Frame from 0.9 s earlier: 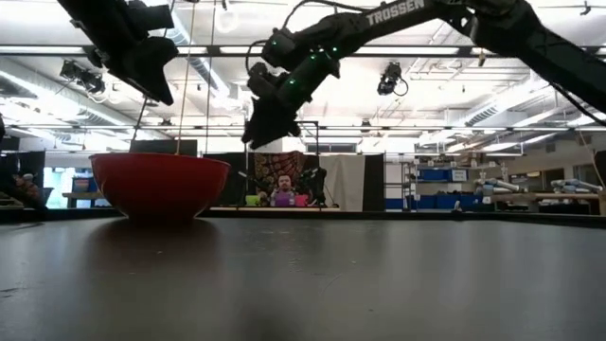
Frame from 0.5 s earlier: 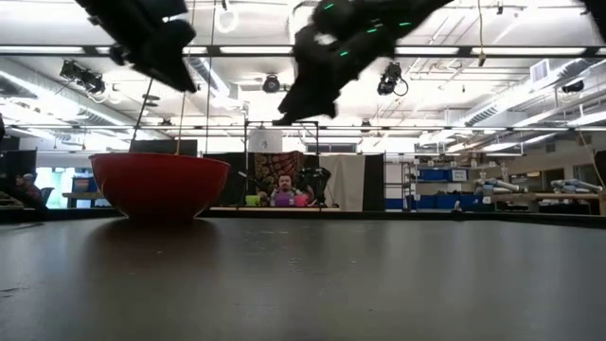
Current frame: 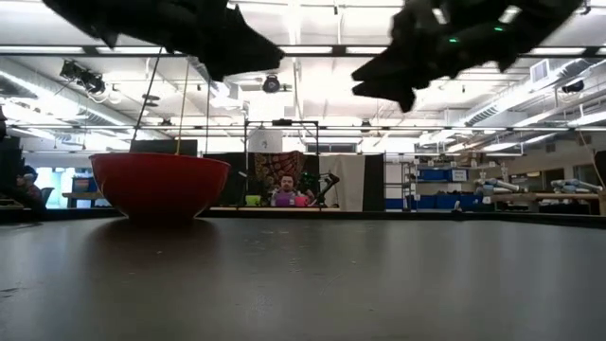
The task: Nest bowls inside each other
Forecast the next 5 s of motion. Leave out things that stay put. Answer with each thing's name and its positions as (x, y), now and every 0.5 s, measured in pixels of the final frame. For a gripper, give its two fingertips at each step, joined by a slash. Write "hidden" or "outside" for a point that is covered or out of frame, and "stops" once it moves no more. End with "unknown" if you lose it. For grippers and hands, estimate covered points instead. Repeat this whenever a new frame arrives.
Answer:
left gripper: (284, 54)/(278, 66) (226, 1)/(226, 12) (200, 25)/(203, 37) (174, 50)/(179, 62) (164, 74)/(166, 84) (162, 76)/(163, 83) (160, 77)/(161, 82) (167, 84)/(167, 88) stops
right gripper: (352, 76)/(353, 91) (423, 2)/(412, 22) (449, 15)/(435, 33) (474, 28)/(459, 44) (487, 49)/(473, 65) (486, 55)/(478, 66) (485, 62)/(483, 68) (483, 80)/(482, 84) stops

